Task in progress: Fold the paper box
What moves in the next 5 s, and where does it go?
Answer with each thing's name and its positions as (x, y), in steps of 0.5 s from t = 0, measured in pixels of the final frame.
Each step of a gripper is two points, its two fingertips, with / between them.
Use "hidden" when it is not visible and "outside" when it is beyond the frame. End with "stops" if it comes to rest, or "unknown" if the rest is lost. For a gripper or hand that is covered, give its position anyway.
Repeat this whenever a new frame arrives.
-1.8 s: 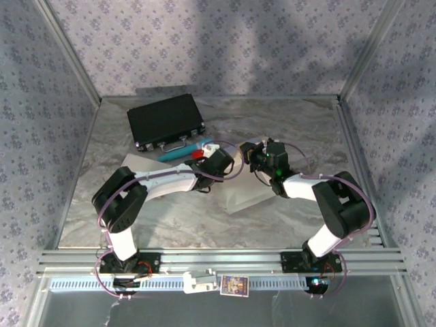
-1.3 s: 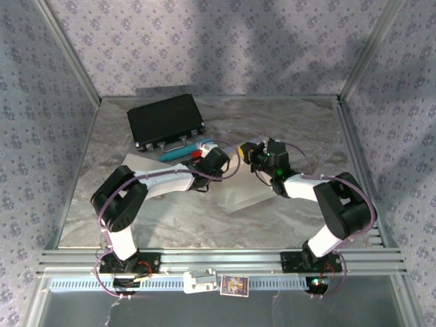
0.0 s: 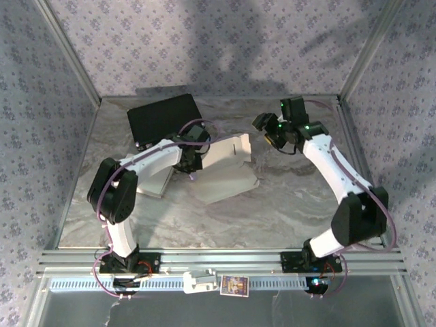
lavender and cream paper box: (223, 168) (221, 167) (221, 168) (222, 168) (223, 168) (224, 167) (224, 167) (224, 167) (227, 154) (228, 149) (229, 150)
robot's left gripper: (188, 169)/(189, 169) (186, 168)/(187, 168) (186, 167)/(188, 167) (187, 166)/(188, 166) (189, 163)/(190, 163) (190, 164)/(191, 164) (190, 164)/(191, 164) (190, 163)/(191, 163) (196, 154)/(197, 154) (203, 149)/(204, 149) (204, 151)/(205, 151)
robot's right gripper: (255, 126)/(265, 137) (237, 126)/(249, 133) (231, 130)/(243, 136) (222, 136)/(232, 141) (247, 146)/(257, 152) (242, 162)/(251, 166) (238, 162)/(245, 165) (236, 161)/(243, 162) (272, 124)/(279, 128) (265, 132)/(271, 135) (261, 132)/(266, 134)

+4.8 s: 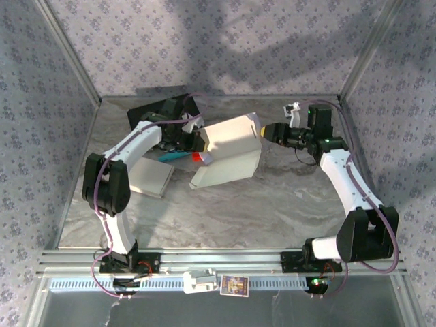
lavender and cream paper box: (229, 150) (230, 150) (229, 151) (229, 153) (231, 154) (235, 155) (240, 155) (243, 157) (244, 157) stops
robot's left gripper: (204, 151)/(205, 151) (204, 151)/(205, 151) (204, 153)/(204, 152) (204, 153)/(204, 153) (204, 154)/(205, 154) (205, 154)/(206, 154) (207, 155)/(208, 155) (209, 157)/(210, 157) (209, 156)/(210, 156) stops
robot's right gripper: (261, 132)/(267, 134) (258, 130)/(264, 131) (255, 132)/(261, 131) (251, 134)/(258, 132) (249, 137)/(255, 135) (250, 137)/(258, 135) (257, 135)/(258, 135) (258, 138)/(261, 137) (259, 138)/(260, 137) (264, 135)/(264, 135) (264, 137)/(267, 136)

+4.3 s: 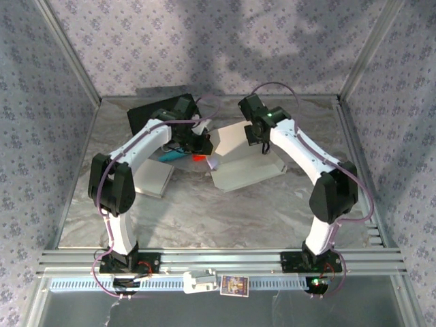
lavender and cream paper box: (245, 155) (245, 155) (246, 154) (247, 154) (244, 173) (243, 177) (242, 177) (241, 178) (240, 178) (240, 178) (238, 182)
robot's left gripper: (210, 155)/(211, 155) (212, 155)/(213, 155) (213, 155)/(214, 155) (213, 153)/(214, 153) (220, 166)/(221, 166) (219, 169)/(223, 169) (218, 168)/(223, 168) (218, 167)/(223, 167) (216, 168)/(221, 168) (216, 169)/(216, 169) (212, 171)/(216, 171)
robot's right gripper: (262, 135)/(262, 135) (265, 136)/(265, 136) (264, 137)/(271, 136) (266, 135)/(267, 135) (274, 160)/(275, 160) (273, 172)/(273, 172) (272, 173)/(272, 173) (270, 173)/(271, 173) (270, 173)/(270, 173) (267, 174)/(268, 174) (266, 175)/(267, 175)

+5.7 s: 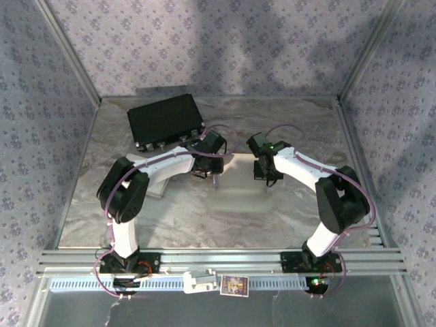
lavender and cream paper box: (240, 183) (240, 183) (240, 184) (241, 183) (243, 179) (248, 171) (252, 168) (255, 168) (258, 169) (258, 169) (253, 176)
robot's left gripper: (210, 168)/(218, 168) (214, 170)/(215, 170) (212, 173)/(214, 173) (208, 173)/(217, 174) (205, 173)/(215, 174) (188, 152)/(200, 150) (187, 164)/(195, 162) (213, 167)/(219, 165) (207, 160)/(213, 157) (188, 158)/(194, 154) (178, 161)/(185, 158)
robot's right gripper: (267, 176)/(268, 176) (267, 176)/(268, 176) (266, 178)/(267, 178) (266, 178)/(267, 178) (266, 178)/(267, 178) (273, 181)/(273, 181) (270, 196)/(270, 196) (267, 180)/(272, 191) (241, 130)/(255, 135) (233, 158)/(239, 157) (243, 144)/(244, 144)

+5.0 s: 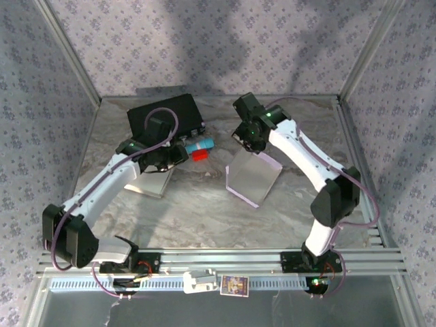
lavender and cream paper box: (253, 176) (241, 172) (234, 169) (234, 168) (234, 168) (234, 166) (234, 163) (240, 151) (243, 142) (245, 139) (245, 136)
robot's left gripper: (178, 162)/(185, 158) (172, 168)/(180, 164) (181, 165)/(190, 163) (191, 160)/(201, 162) (196, 154)/(205, 156) (201, 153)/(207, 154) (206, 150)/(206, 150) (213, 136)/(213, 136) (220, 123)/(220, 123) (223, 122)/(223, 122) (223, 128)/(223, 128)
robot's right gripper: (244, 144)/(244, 144) (241, 143)/(241, 144) (241, 134)/(244, 144) (275, 142)/(287, 144) (262, 150)/(273, 148) (258, 143)/(265, 141) (259, 141)/(259, 141) (265, 133)/(265, 133) (269, 127)/(270, 127) (271, 125)/(271, 125) (269, 132)/(270, 132)

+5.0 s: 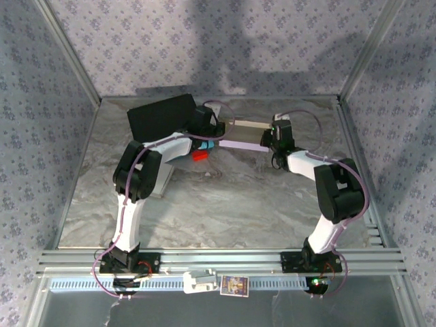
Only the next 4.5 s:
lavender and cream paper box: (245, 136) (246, 137) (247, 139) (248, 141) (249, 143) (250, 148) (250, 154) (251, 157) (253, 158) (255, 158)
robot's left gripper: (223, 128)/(223, 128) (225, 129)/(225, 129) (225, 130)/(226, 130) (225, 132)/(226, 132) (225, 134)/(227, 134) (216, 156)/(224, 156) (219, 148)/(227, 146) (218, 160)/(226, 157) (220, 158)/(229, 155) (224, 158)/(233, 155)
robot's right gripper: (269, 132)/(270, 132) (267, 144)/(278, 151) (254, 112)/(257, 128) (253, 120)/(254, 133) (256, 129)/(256, 129) (258, 152)/(258, 152) (259, 162)/(260, 164) (264, 164)/(271, 178) (284, 142)/(293, 152) (277, 153)/(289, 159)

